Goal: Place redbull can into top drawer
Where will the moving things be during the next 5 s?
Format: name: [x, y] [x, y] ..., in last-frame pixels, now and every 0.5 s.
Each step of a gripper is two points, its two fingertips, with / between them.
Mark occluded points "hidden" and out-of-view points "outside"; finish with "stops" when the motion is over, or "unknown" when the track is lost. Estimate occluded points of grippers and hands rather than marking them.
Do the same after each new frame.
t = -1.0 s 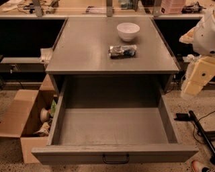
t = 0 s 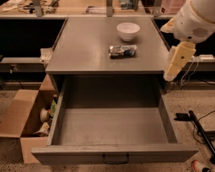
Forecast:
robot gripper: [168, 79]/[168, 68] [153, 71]/[153, 61] [144, 69]/[145, 59] [140, 64]/[141, 55] [133, 60]/[134, 51] [127, 59]/[128, 50] [123, 58]/[124, 50] [121, 59]/[122, 50] [119, 59]/[120, 49] [120, 57]/[120, 50] [123, 55]/[124, 49]

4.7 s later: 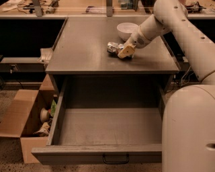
crumpled silver and blue Red Bull can: [121, 51] [125, 47] [127, 52] [126, 61] [126, 74] [125, 88] [125, 101] [124, 109] [123, 116] [122, 116] [122, 114]
robot gripper: [120, 56]/[121, 50] [125, 55]/[125, 48] [126, 60]/[127, 53] [126, 70]/[126, 63] [126, 82]/[126, 75] [126, 95]/[126, 88] [126, 109]/[126, 102] [125, 116]/[124, 109] [124, 123]/[123, 116] [123, 122]/[123, 116] [122, 121]/[122, 114]

